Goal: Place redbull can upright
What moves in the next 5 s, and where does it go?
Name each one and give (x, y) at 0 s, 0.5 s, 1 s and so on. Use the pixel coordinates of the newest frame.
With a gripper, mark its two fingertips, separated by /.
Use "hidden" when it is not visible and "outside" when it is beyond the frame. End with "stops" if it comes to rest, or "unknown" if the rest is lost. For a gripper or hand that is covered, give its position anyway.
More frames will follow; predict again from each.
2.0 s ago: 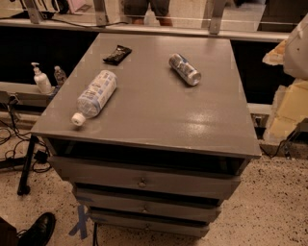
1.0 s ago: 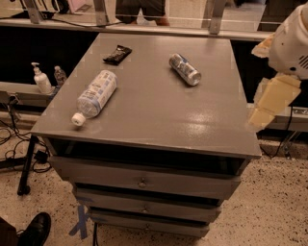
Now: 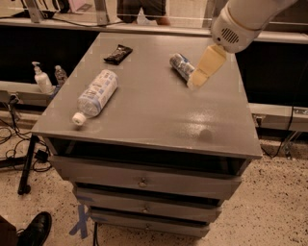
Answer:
silver and blue Red Bull can: (185, 70) (185, 70) (185, 70) (185, 70) (185, 70) (185, 70) (185, 70) (188, 69) (191, 69) (193, 64) (193, 53)
robot gripper with yellow fingers: (191, 88)/(213, 37) (185, 84)/(208, 36) (178, 80)/(203, 35) (171, 75)/(198, 35) (166, 71)/(197, 38) (163, 69)/(197, 43) (158, 68)/(197, 49) (165, 68)/(195, 53) (173, 69)/(193, 57) (178, 65)/(192, 56) (178, 53)/(190, 45)

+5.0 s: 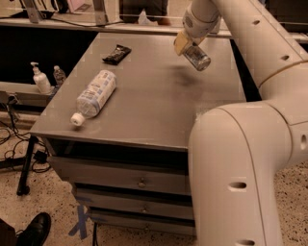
silver and blue Red Bull can: (193, 53) (197, 46) (198, 46) (199, 47) (198, 45) (199, 45) (207, 48) (218, 55) (226, 64) (228, 70) (229, 76)
robot gripper with yellow fingers: (178, 53)/(190, 45) (181, 43)/(190, 34) (184, 40)/(190, 31) (186, 39)/(191, 28) (185, 36)/(191, 26) (186, 36)/(192, 26) (196, 39)/(202, 29) (207, 48)/(215, 37) (218, 58)/(226, 47) (220, 64)/(229, 54) (222, 70)/(231, 60)

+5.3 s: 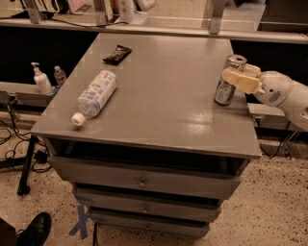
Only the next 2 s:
robot gripper with yellow fingers: (223, 74)/(233, 65) (223, 75)/(233, 65) (221, 77)/(232, 65) (225, 85)/(237, 59) (229, 84)/(239, 49)

